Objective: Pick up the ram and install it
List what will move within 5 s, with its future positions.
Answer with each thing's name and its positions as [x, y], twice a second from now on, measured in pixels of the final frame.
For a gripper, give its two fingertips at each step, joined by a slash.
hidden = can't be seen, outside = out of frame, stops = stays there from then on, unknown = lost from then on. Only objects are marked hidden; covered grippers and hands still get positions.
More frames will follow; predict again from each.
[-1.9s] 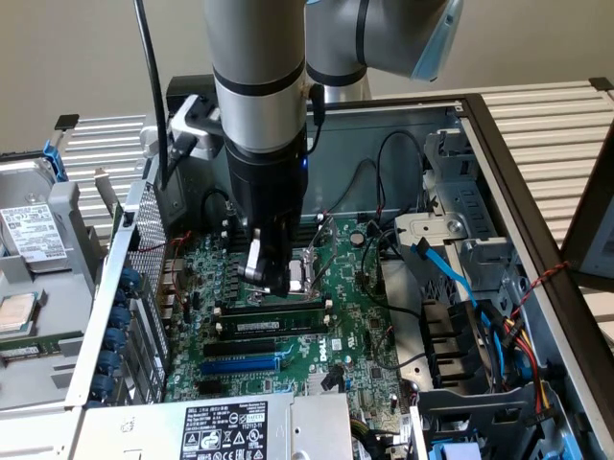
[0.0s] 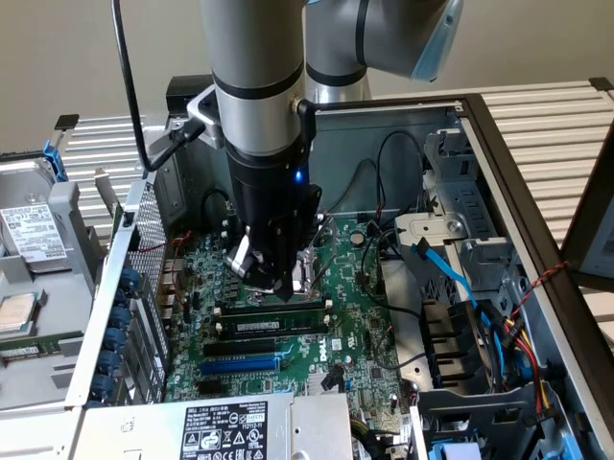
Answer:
black robot gripper: [283, 301]/[287, 297] [283, 302]/[288, 298] [284, 303]/[289, 299] [284, 304]/[290, 301] [284, 305]/[290, 302] [285, 306]/[291, 304] [285, 307]/[292, 305] [285, 309]/[292, 307] stops

